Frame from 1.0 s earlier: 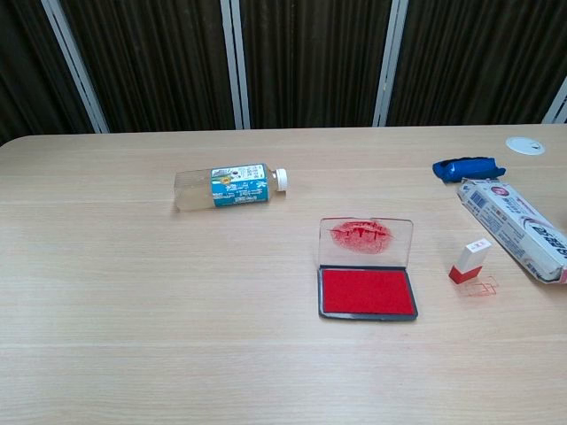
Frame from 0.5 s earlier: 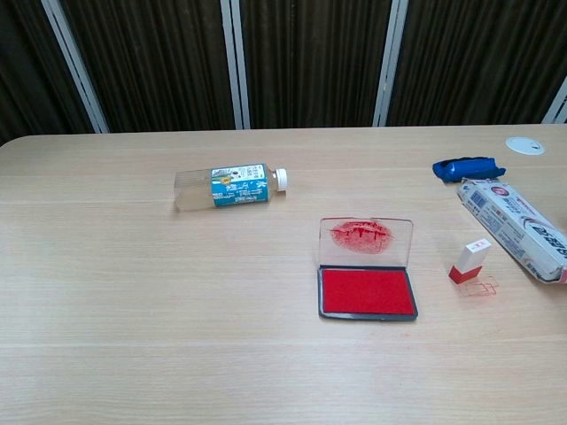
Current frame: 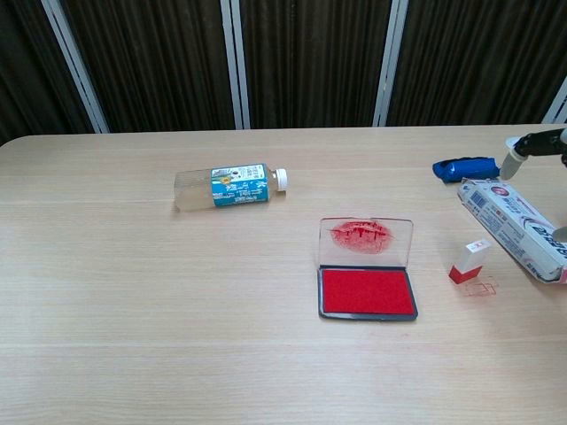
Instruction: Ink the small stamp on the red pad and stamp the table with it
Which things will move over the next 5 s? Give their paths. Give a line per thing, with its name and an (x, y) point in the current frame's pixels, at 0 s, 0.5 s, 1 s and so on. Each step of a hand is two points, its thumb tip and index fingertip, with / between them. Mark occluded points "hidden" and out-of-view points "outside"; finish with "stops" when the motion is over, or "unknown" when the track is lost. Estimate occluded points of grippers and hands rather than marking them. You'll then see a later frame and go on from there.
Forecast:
small white and red stamp: (470, 261) (470, 261) (470, 261) (470, 261) (466, 259) (445, 241) (398, 253) (366, 269) (366, 271) (371, 270) (388, 234)
silver robot hand: (554, 235)/(504, 176) (498, 248)/(472, 223) (487, 259)/(466, 242) (479, 258)/(464, 246) (470, 254)/(456, 245) (450, 234)/(435, 226) (402, 250)/(386, 242) (367, 268)/(352, 258) (367, 270)/(351, 259) (372, 269)/(357, 259) (392, 231)/(377, 221)

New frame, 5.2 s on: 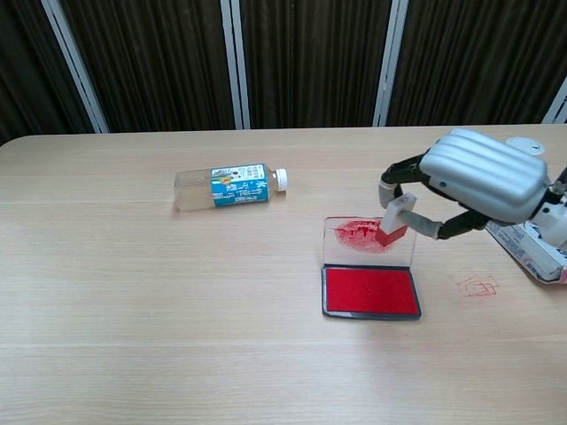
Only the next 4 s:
small white and red stamp: (395, 220) (460, 236) (467, 249) (464, 252) (457, 242) (451, 251) stops
silver robot hand: (400, 215)/(385, 205) (462, 231)/(449, 222) (469, 245)/(456, 236) (474, 255)/(463, 242) (470, 243)/(458, 229) (463, 242)/(447, 228) (478, 228)/(456, 200) (530, 209)/(485, 130) outside

